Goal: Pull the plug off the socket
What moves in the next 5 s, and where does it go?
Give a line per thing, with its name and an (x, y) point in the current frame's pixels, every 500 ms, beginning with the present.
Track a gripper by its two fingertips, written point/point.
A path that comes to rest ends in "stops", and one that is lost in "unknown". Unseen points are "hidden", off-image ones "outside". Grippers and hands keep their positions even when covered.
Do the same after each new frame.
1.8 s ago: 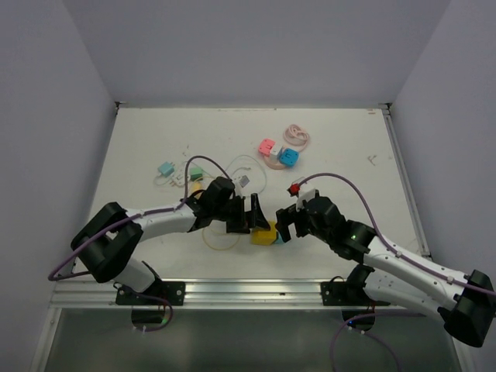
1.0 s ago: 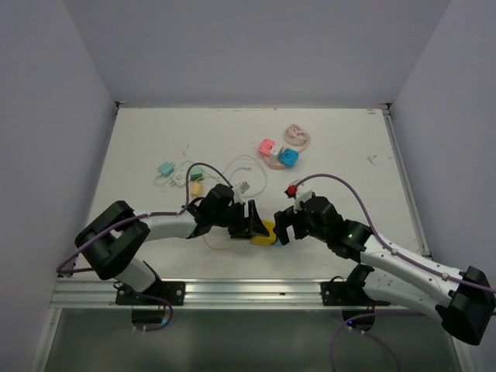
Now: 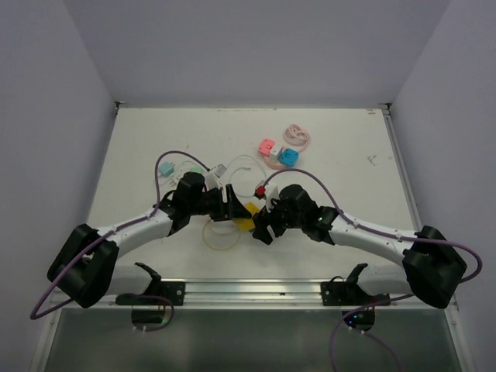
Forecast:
yellow cube socket: (246, 217) (239, 205) (216, 167) (203, 168) (190, 193) (173, 203) (172, 200) stops
teal plug: hidden (257, 227) (264, 232) (250, 221) (224, 203) (214, 208) stops
pink plug: (267, 146) (267, 146) (267, 146) (267, 146) (267, 146) (267, 146) (267, 146) (267, 146) (267, 146) (267, 146) (267, 157)
robot's left gripper: (240, 216)/(250, 214) (235, 209)/(244, 206) (206, 165)/(215, 160) (196, 170)/(207, 169) (177, 194)/(192, 191) (161, 201)/(178, 195) (162, 192)/(178, 186) (157, 194)/(182, 185) (144, 185)/(171, 177) stops
robot's right gripper: (253, 235)/(265, 219) (252, 227)/(255, 222) (263, 238)/(266, 233) (247, 222)/(252, 218) (218, 201)/(226, 197) (235, 198)/(254, 189) (271, 209)/(294, 200) (282, 202)/(308, 196) (277, 151)/(302, 151) (264, 137)/(285, 137) (274, 155)/(285, 155)

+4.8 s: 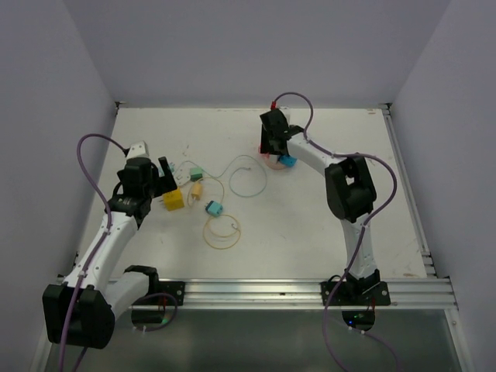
round pink corded socket: (277, 158) (279, 188) (281, 217) (281, 218) (282, 218) (282, 217) (284, 214) (287, 214) (288, 216) (285, 218) (278, 218)
pink plug: (267, 146) (269, 180) (270, 213) (270, 215) (272, 215) (273, 213) (274, 211) (276, 211) (277, 212) (273, 216) (267, 216)
robot's left gripper: (144, 187)/(170, 179) (151, 182)/(177, 176) (183, 184)/(206, 182) (234, 205)/(253, 203) (252, 220)/(269, 215) (264, 219)/(275, 215) (271, 215)/(274, 214) (274, 217)/(277, 215) (274, 218)/(277, 217) (267, 224)/(273, 220) (247, 223)/(265, 215)
robot's right gripper: (268, 149)/(284, 150) (282, 179)/(290, 179) (281, 213)/(288, 211) (280, 212)/(290, 208) (282, 214)/(291, 211) (282, 212)/(290, 210) (282, 210)/(290, 208) (285, 210)/(293, 209) (286, 212)/(294, 210) (284, 214)/(292, 212) (275, 216)/(283, 213)

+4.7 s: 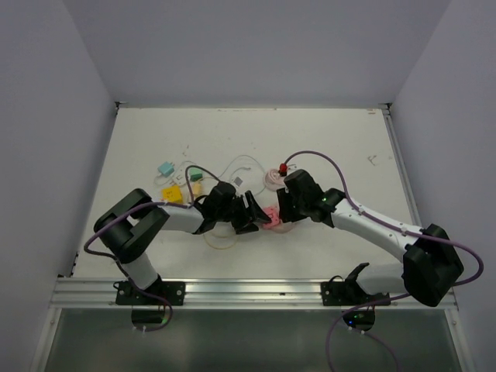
round pink corded socket: (281, 219) (276, 218) (270, 216) (265, 215) (263, 214) (263, 213) (265, 212) (268, 207) (270, 203) (259, 203) (253, 205)
pink plug: (270, 217) (265, 215) (259, 212) (255, 211) (253, 210) (254, 209) (256, 206) (260, 200) (263, 195) (253, 196) (246, 199)
white plug: hidden hidden (270, 212) (269, 212) (267, 211) (267, 210) (270, 209) (274, 203) (278, 196) (284, 185) (300, 193)
blue plug: hidden hidden hidden hidden hidden hidden hidden hidden (285, 201) (271, 200) (266, 202)
thin pale blue cable: (243, 175) (241, 174) (238, 173) (236, 172) (236, 172) (236, 172) (236, 172) (236, 172) (235, 172) (228, 167) (227, 167)
robot's left gripper: (258, 227)/(270, 220) (250, 224)/(267, 216) (253, 229)/(267, 218) (251, 227)/(262, 215) (249, 221)/(259, 211) (253, 215)/(259, 210) (253, 213)/(261, 207) (256, 207)/(264, 202) (258, 201)/(267, 197) (247, 203)/(257, 199) (241, 205)/(251, 202)
robot's right gripper: (280, 216)/(288, 213) (274, 215)/(281, 212) (270, 213)/(278, 211) (267, 212)/(274, 211) (265, 212)/(272, 211) (265, 211)/(273, 211) (269, 211)/(277, 211) (276, 205)/(283, 206) (278, 200)/(285, 201) (278, 178)/(285, 179) (305, 193)/(311, 196)

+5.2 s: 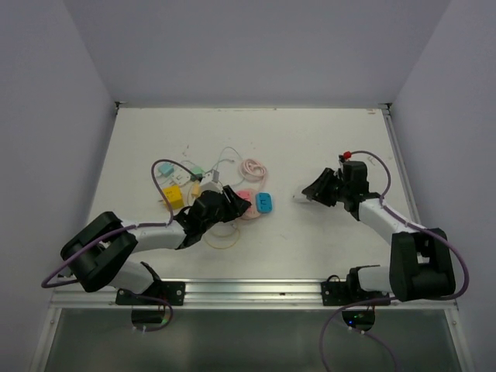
round pink corded socket: (251, 205) (251, 207) (252, 209) (252, 212) stops
blue plug: (264, 203) (264, 205) (266, 207) (267, 211) (266, 216) (264, 217) (263, 215) (262, 211) stops
robot's left gripper: (239, 206)/(249, 203) (240, 208)/(249, 205) (242, 209)/(251, 206) (242, 211)/(251, 209) (240, 215)/(248, 212) (239, 215)/(247, 213) (237, 216)/(246, 213) (237, 213)/(246, 210) stops
robot's right gripper: (304, 191)/(309, 195) (306, 191)/(319, 202) (305, 186)/(323, 196) (273, 197)/(289, 202) (262, 205)/(276, 210) (260, 208)/(272, 212) (262, 206)/(271, 209) (255, 203)/(262, 203) (265, 203)/(277, 204) (260, 206)/(269, 208) (262, 208)/(265, 209)

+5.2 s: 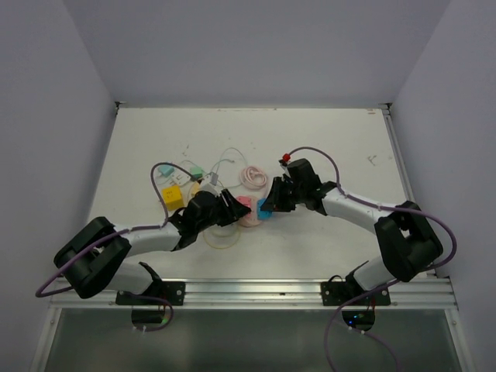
round pink corded socket: (250, 212) (255, 208) (261, 204) (240, 205) (240, 209) (251, 212) (261, 209) (269, 203) (272, 195) (271, 194) (270, 204)
pink plug: (243, 205) (249, 200) (253, 195) (233, 197) (233, 201) (244, 205) (251, 201) (257, 195) (260, 185) (258, 187) (256, 202)
blue plug: (264, 208) (268, 205) (275, 200) (276, 185) (283, 191) (286, 200) stops
robot's left gripper: (239, 212)/(248, 208) (243, 207)/(252, 204) (248, 203)/(257, 199) (226, 204)/(237, 200) (230, 209)/(240, 206) (239, 212)/(249, 210) (247, 214)/(256, 212) (257, 203)/(263, 199) (262, 191)/(264, 187) (260, 192)/(262, 188) (249, 197)/(259, 193)
robot's right gripper: (263, 208)/(266, 208) (267, 204)/(270, 204) (274, 199)/(278, 199) (279, 181)/(282, 181) (282, 190)/(285, 191) (284, 195)/(294, 199) (288, 192)/(307, 196) (277, 195)/(290, 198) (274, 190)/(283, 192) (273, 190)/(276, 192) (275, 199)/(279, 200)

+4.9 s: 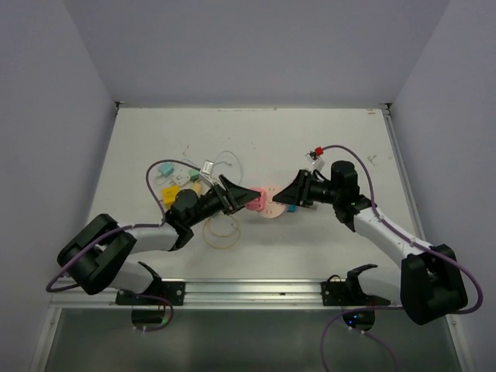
round pink corded socket: (270, 202) (273, 209) (273, 208) (273, 208) (277, 209) (279, 212) (281, 211) (283, 210) (284, 207) (296, 210) (298, 205)
pink plug: (256, 199) (257, 210) (259, 208) (259, 208) (262, 210) (265, 213) (268, 212) (269, 211) (269, 207) (264, 191) (248, 191)
robot's left gripper: (253, 198)/(260, 193) (243, 196)/(258, 195) (248, 210)/(261, 209) (254, 213)/(263, 212) (259, 214)/(266, 214) (256, 210)/(267, 208) (264, 210)/(273, 209) (267, 213)/(270, 212) (269, 208)/(272, 208) (264, 194)/(267, 194) (244, 199)/(247, 199)
robot's right gripper: (274, 198)/(278, 198) (273, 203)/(278, 203) (274, 201)/(279, 201) (274, 201)/(279, 201) (278, 205)/(284, 205) (280, 206)/(287, 206) (280, 204)/(286, 204) (282, 205)/(289, 204) (284, 200)/(292, 200) (297, 203)/(305, 204) (304, 193)/(312, 194)

